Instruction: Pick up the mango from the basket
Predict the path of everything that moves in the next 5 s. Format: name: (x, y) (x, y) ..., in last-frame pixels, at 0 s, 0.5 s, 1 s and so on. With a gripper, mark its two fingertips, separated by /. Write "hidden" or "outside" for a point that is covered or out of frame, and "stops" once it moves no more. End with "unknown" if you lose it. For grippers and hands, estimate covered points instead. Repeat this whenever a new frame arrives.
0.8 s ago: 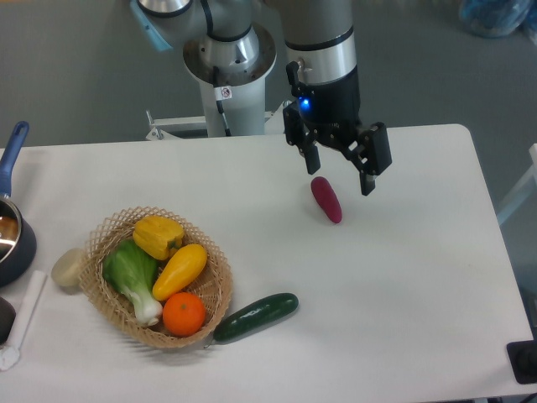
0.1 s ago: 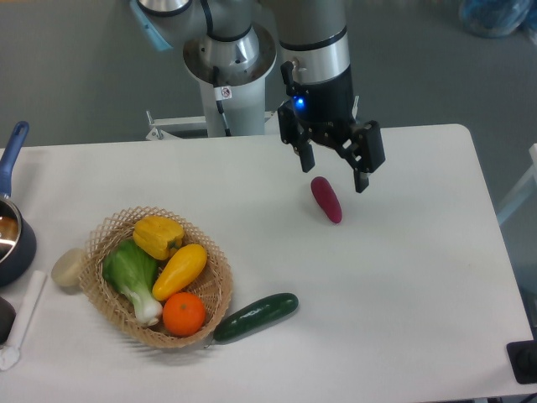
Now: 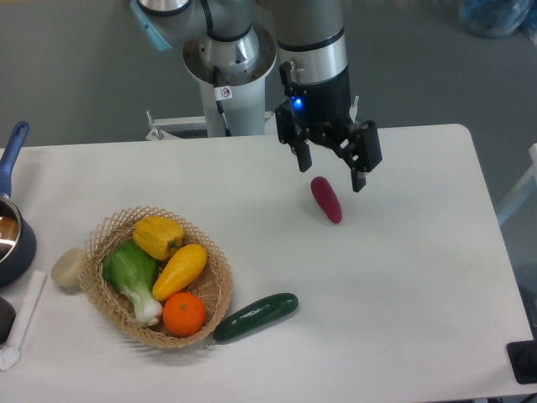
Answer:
gripper: (361, 183)/(311, 167) (333, 193)/(284, 178) (301, 226)/(251, 215) (267, 254)/(222, 237) (239, 273)/(198, 252) (223, 278)/(184, 256) (217, 280)/(179, 257) (212, 280)/(175, 257) (209, 281)/(175, 258) (192, 273)/(191, 272) (199, 273)/(198, 272)

